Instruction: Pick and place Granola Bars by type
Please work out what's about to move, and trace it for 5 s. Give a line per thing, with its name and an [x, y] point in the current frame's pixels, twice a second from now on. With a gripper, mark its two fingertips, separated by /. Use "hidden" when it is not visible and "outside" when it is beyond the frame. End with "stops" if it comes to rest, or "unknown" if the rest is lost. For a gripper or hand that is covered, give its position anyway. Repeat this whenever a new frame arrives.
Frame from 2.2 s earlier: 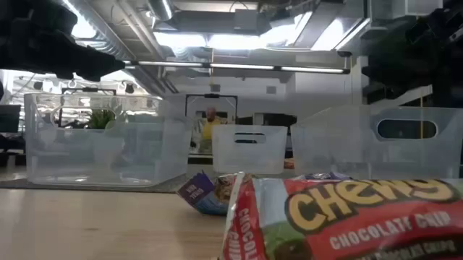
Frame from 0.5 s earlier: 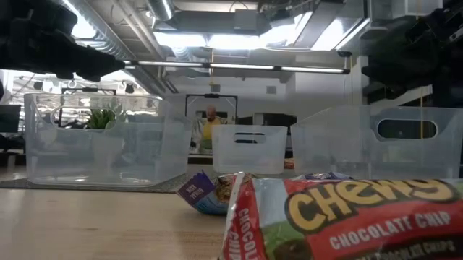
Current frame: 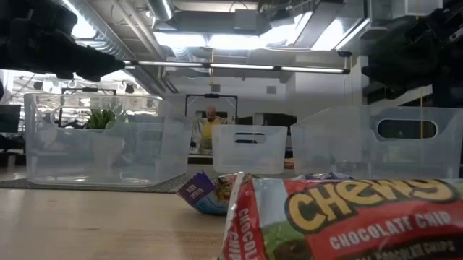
robot's left gripper: [124, 66]/[114, 61] [127, 40]/[121, 28] [129, 48]/[127, 36] [129, 57]/[129, 46] [129, 59]/[129, 49] [128, 73]/[129, 64] stops
robot's right gripper: [371, 62]/[361, 72] [366, 48]/[358, 62] [368, 30]/[359, 46] outside outside outside outside outside outside outside outside

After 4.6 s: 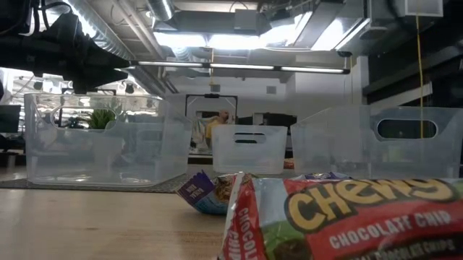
red Chewy granola bar: hidden hidden hidden [354, 55] [353, 80] [339, 135] [331, 162] stops
robot's right gripper: outside outside outside [340, 22]/[341, 24] [345, 104]/[346, 106] [348, 107]/[358, 114] [350, 39]/[350, 44] [318, 40]/[326, 43] [294, 109]/[298, 109] [282, 140]/[289, 140] [280, 157]/[287, 157]

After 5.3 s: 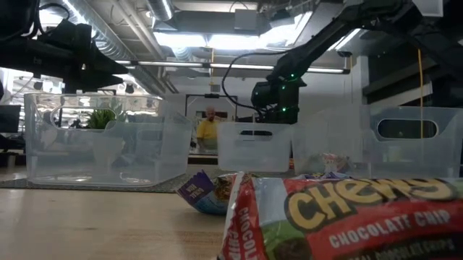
red Chewy granola bar: hidden hidden hidden hidden hidden hidden hidden [360, 100] [366, 126] [372, 152] [376, 168]
robot's left gripper: [123, 80]/[128, 72] [123, 80]/[128, 73] [123, 80]/[128, 73] [123, 80]/[128, 73] [124, 79]/[128, 72] [124, 79]/[128, 72] [124, 79]/[128, 72] [125, 78]/[129, 71] [126, 78]/[129, 71] [127, 56]/[128, 48] [127, 62]/[128, 54]
robot's right gripper: [279, 161]/[287, 160] [283, 164]/[289, 163] [294, 159]/[295, 159] [303, 79]/[303, 79] outside outside outside/[354, 3] [366, 106]/[368, 108] [363, 106]/[375, 116] [328, 76]/[338, 89] outside

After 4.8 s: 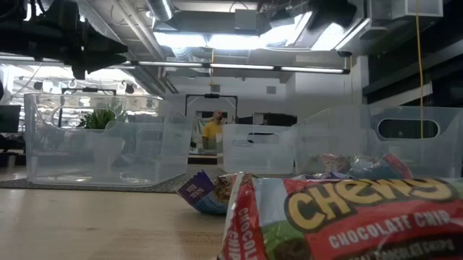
red Chewy granola bar: [351, 222] [351, 222] [351, 222] [351, 222] [351, 222] [374, 137] hidden hidden hidden [347, 90] [356, 139]
robot's left gripper: [127, 60]/[128, 51] [127, 63]/[126, 55] [126, 69]/[123, 60] [126, 69]/[123, 59] [125, 72]/[122, 62] [124, 70]/[121, 58] [125, 69]/[121, 58] [124, 71]/[121, 59] [123, 74]/[119, 63] [121, 75]/[115, 64] [120, 78]/[114, 68]
robot's right gripper: [311, 6]/[309, 29] outside outside outside/[455, 24] outside/[368, 221] [444, 215]/[434, 212] outside outside [343, 10]/[345, 12] [342, 105]/[345, 106] [338, 102]/[345, 103]

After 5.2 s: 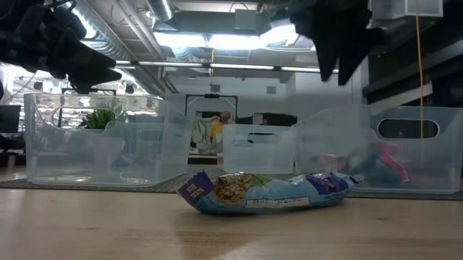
robot's left gripper: [121, 76]/[115, 66] outside outside outside outside outside outside outside outside outside outside
robot's right gripper: [326, 82]/[342, 87] [295, 52]/[307, 58] [293, 58]/[300, 60] [296, 59]/[298, 58] [287, 56]/[289, 56] [288, 56]/[289, 56] [288, 56]/[289, 56] [289, 56]/[290, 56] [308, 37]/[311, 37] outside outside

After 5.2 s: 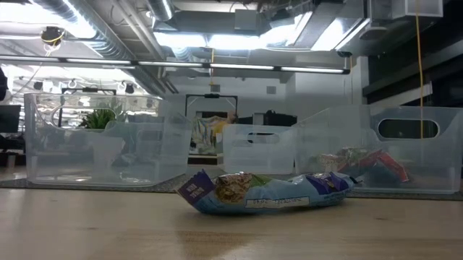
red Chewy granola bar: [373, 170] [373, 170] [373, 170] [373, 170] [373, 170] [373, 170] [379, 171] [386, 171] [393, 171] stops
robot's left gripper: outside outside outside outside outside outside outside outside outside outside [180, 44]/[183, 41]
robot's right gripper: outside outside outside outside outside outside [335, 52]/[335, 54] [338, 56]/[338, 68] [334, 48]/[336, 78] [300, 43]/[303, 60] outside/[304, 10]

